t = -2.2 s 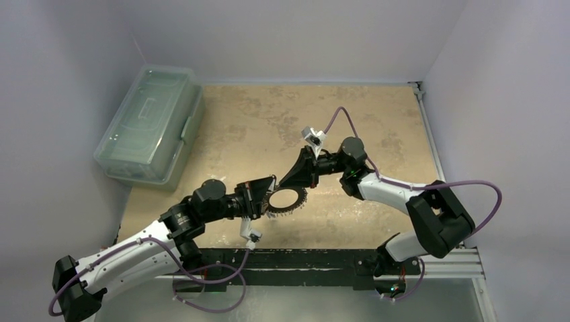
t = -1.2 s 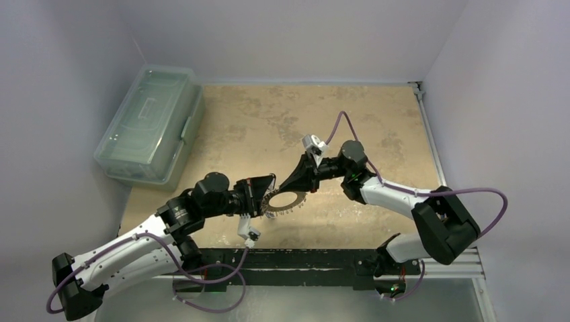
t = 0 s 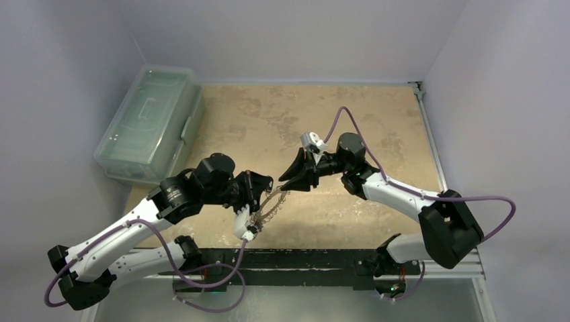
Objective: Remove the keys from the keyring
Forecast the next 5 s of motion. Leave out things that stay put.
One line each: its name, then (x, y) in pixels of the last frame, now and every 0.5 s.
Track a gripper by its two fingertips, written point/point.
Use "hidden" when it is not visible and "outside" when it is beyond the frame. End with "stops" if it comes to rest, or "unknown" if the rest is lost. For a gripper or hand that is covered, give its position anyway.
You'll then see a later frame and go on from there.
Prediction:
large metal keyring with keys: (270, 205) (275, 198) (280, 190) (281, 190) (281, 191) (279, 189) (281, 191) (281, 194) (282, 195) (279, 190) (275, 182)
robot's left gripper: (271, 181)/(270, 182) (272, 178)/(271, 180) (273, 173)/(272, 174) (274, 170)/(274, 172) (275, 171)/(274, 173) (275, 172)/(274, 174) (276, 172)/(275, 173) (276, 171)/(275, 173) (275, 169)/(275, 170) (278, 167)/(277, 168) (269, 163)/(268, 164)
robot's right gripper: (280, 187)/(279, 180) (282, 185)/(280, 176) (281, 185)/(279, 178) (282, 188)/(280, 182) (282, 189)/(280, 181) (281, 184)/(280, 178) (279, 183)/(278, 178) (278, 180)/(278, 177) (278, 179)/(278, 179) (278, 175)/(278, 175) (277, 169)/(277, 169)

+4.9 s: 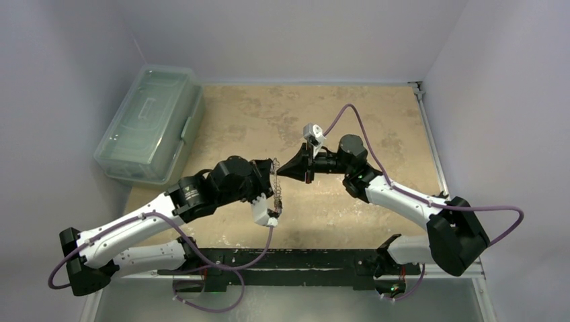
large metal keyring with keys: (276, 184) (277, 179) (275, 180) (276, 181) (282, 187) (281, 196) (285, 193) (286, 193) (282, 190) (279, 181) (279, 177)
robot's right gripper: (277, 170)/(277, 170) (278, 166)/(278, 166) (282, 168)/(282, 167) (283, 177)/(283, 165) (285, 183)/(284, 171) (286, 187)/(285, 177) (285, 182)/(284, 180) (284, 183)/(283, 182) (283, 179)/(283, 179) (283, 179)/(282, 176) (283, 180)/(282, 172)

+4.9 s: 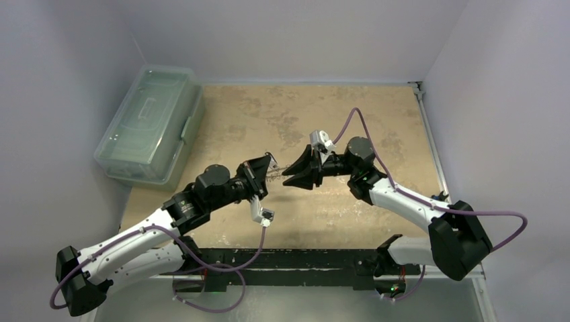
large metal keyring with keys: (278, 174) (288, 190) (287, 190) (281, 189) (281, 189) (281, 183) stops
robot's left gripper: (271, 157)/(270, 158) (276, 163)/(276, 164) (276, 163)/(276, 164) (276, 163)/(275, 163) (275, 161)/(274, 162) (275, 159)/(275, 160) (275, 161)/(275, 161) (270, 157)/(269, 159) (262, 172)/(261, 173) (272, 178)/(272, 180) (278, 183)/(278, 185)
robot's right gripper: (283, 182)/(282, 173) (283, 178)/(283, 171) stops

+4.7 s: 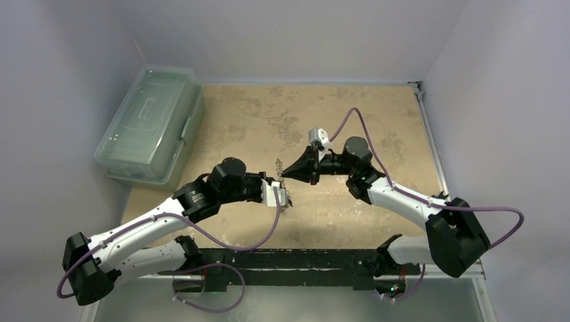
robot's left gripper: (275, 181)/(275, 183) (277, 183)/(278, 184) (268, 175)/(268, 176) (270, 166)/(270, 167) (270, 167)/(270, 169) (272, 170)/(272, 171) (273, 173)/(273, 174) (271, 171)/(271, 173) (264, 175)/(264, 177) (266, 179)/(266, 181) (267, 181)/(266, 183)

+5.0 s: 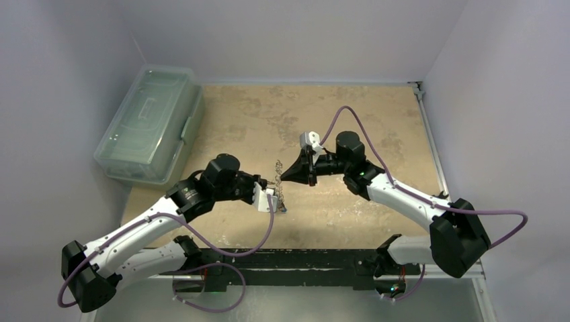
large metal keyring with keys: (279, 185) (278, 187) (284, 178) (290, 168) (301, 157) (309, 148) (313, 145) (316, 144) stops
robot's left gripper: (266, 181)/(266, 183) (265, 185)/(264, 187) (248, 170)/(249, 171) (242, 171)/(243, 172) (240, 159)/(250, 165) (266, 144)/(277, 153) (286, 153)/(295, 159) (290, 150)/(300, 155) (294, 147)/(298, 149) (298, 143)/(300, 145) (294, 151)/(303, 157)
robot's right gripper: (281, 176)/(281, 176) (281, 174)/(281, 174) (289, 164)/(289, 164) (294, 154)/(294, 154) (303, 141)/(303, 141) (315, 134)/(315, 134) (313, 128)/(313, 128) (316, 127)/(316, 127) stops

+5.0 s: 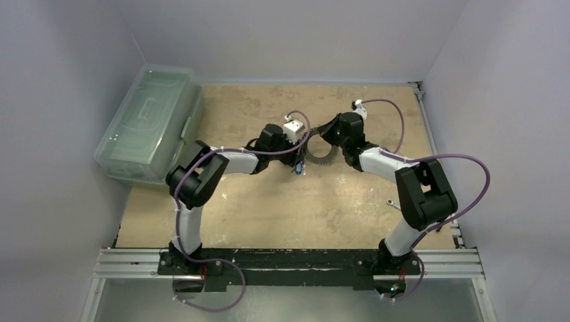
large metal keyring with keys: (320, 147) (320, 147) (317, 150) (314, 154) (309, 160) (293, 178) (299, 171) (306, 173) (308, 177) (309, 177) (309, 185)
robot's left gripper: (295, 152)/(303, 158) (295, 147)/(302, 152) (297, 149)/(298, 149) (298, 145)/(299, 145) (293, 151)/(293, 152) (289, 156)/(288, 157) (296, 154)/(295, 154) (302, 152)/(301, 153) stops
robot's right gripper: (320, 128)/(320, 128) (319, 128)/(319, 128) (320, 128)/(320, 128) (315, 133)/(320, 135) (317, 137)/(331, 128) (319, 148)/(328, 133) (320, 153)/(323, 142) (312, 162)/(313, 153) (309, 167)/(309, 160) (309, 167)/(309, 159) (307, 164)/(307, 155)

